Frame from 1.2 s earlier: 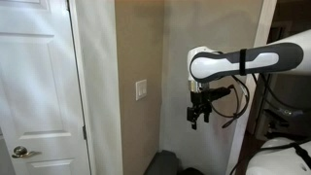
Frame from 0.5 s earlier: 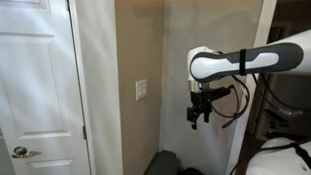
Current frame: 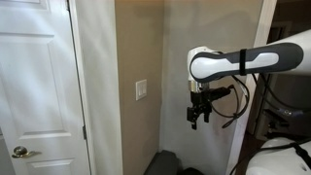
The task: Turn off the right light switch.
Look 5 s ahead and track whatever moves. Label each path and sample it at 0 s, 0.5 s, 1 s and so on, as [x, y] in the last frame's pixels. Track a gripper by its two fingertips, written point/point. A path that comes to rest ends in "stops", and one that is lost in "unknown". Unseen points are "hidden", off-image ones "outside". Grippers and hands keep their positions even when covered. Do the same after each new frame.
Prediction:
gripper: [207, 123]/[195, 129] [207, 123]/[195, 129] [207, 123]/[195, 129] [204, 121]/[193, 127] [194, 114]/[183, 120] [186, 113]/[175, 118] [182, 111]/[171, 115] [177, 110]/[167, 113] [166, 112]/[161, 113] [157, 111]/[157, 111] [153, 104]/[152, 104]

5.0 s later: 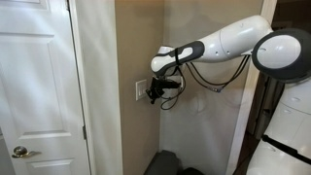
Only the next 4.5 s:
gripper: [153, 104]/[152, 104] [151, 99]/[151, 99] [150, 97]/[149, 97] [148, 93]/[148, 93] [147, 92]/[147, 92] [145, 93]/[145, 93] [145, 94]/[145, 94] [150, 98]/[150, 98] [155, 103]/[155, 103] [158, 105]/[154, 104]

